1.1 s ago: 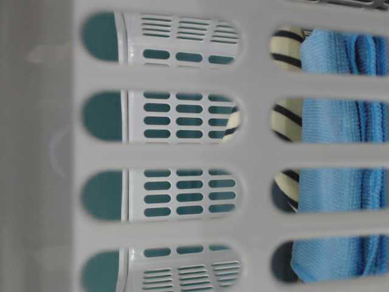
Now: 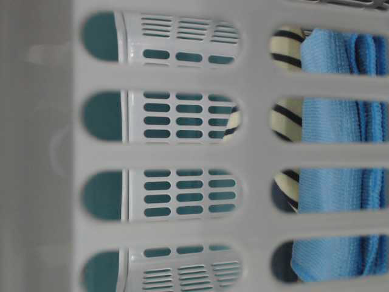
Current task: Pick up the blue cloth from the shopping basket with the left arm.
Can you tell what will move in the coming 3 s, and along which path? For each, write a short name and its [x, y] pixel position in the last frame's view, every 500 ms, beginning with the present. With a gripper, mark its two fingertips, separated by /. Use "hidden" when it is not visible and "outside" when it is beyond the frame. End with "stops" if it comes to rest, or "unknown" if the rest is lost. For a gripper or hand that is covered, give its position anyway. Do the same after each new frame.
blue folded cloth: [342, 156] [342, 156] [340, 156] [254, 148] [167, 140] hidden hidden
robot gripper: outside [174, 184]/[174, 205] [312, 173]/[273, 195] [245, 146]/[222, 164] [178, 119]/[171, 133] outside outside

